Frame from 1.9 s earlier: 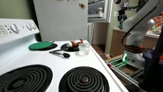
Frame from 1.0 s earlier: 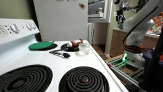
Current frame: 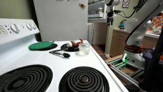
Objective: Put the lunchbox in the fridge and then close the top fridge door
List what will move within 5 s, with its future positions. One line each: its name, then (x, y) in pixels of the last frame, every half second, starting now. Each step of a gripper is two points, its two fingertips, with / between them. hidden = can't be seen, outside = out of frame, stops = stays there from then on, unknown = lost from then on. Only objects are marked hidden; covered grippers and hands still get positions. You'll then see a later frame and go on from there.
gripper: (112, 25)/(109, 26) (101, 25)/(100, 25) (94, 27)/(94, 26) (93, 28)/(94, 27) (89, 29)/(90, 28) (84, 32)/(84, 31) (83, 32)/(83, 32) (82, 31)/(83, 30) (84, 32)/(87, 32) (83, 36)/(86, 38) (83, 40)/(86, 41)

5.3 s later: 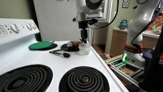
clear plastic lunchbox: (84, 49) (84, 49) (84, 49) (87, 44) (92, 36) (92, 32) (91, 27) (90, 23) (91, 18) (94, 14) (95, 13)
gripper: (83, 42)/(85, 43) (83, 44)/(86, 45) (84, 46)/(85, 47) (86, 44)/(87, 44) (92, 35)/(92, 35) (92, 34)/(92, 34) (92, 25)/(91, 25) (92, 22)/(92, 22) (94, 20)/(93, 20) (98, 16)/(97, 15) (98, 15)/(98, 15)

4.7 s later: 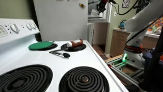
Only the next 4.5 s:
clear plastic lunchbox: (95, 13) (95, 13) (95, 13) (96, 13) (99, 10) (100, 9) (99, 4) (99, 2) (98, 0) hidden
gripper: (98, 15)/(98, 15) (98, 15)/(98, 15) (98, 15)/(98, 15) (99, 14)/(98, 14) (105, 9)/(104, 9) (105, 9)/(104, 9) (103, 5)/(102, 5) (103, 2)/(102, 2) outside outside

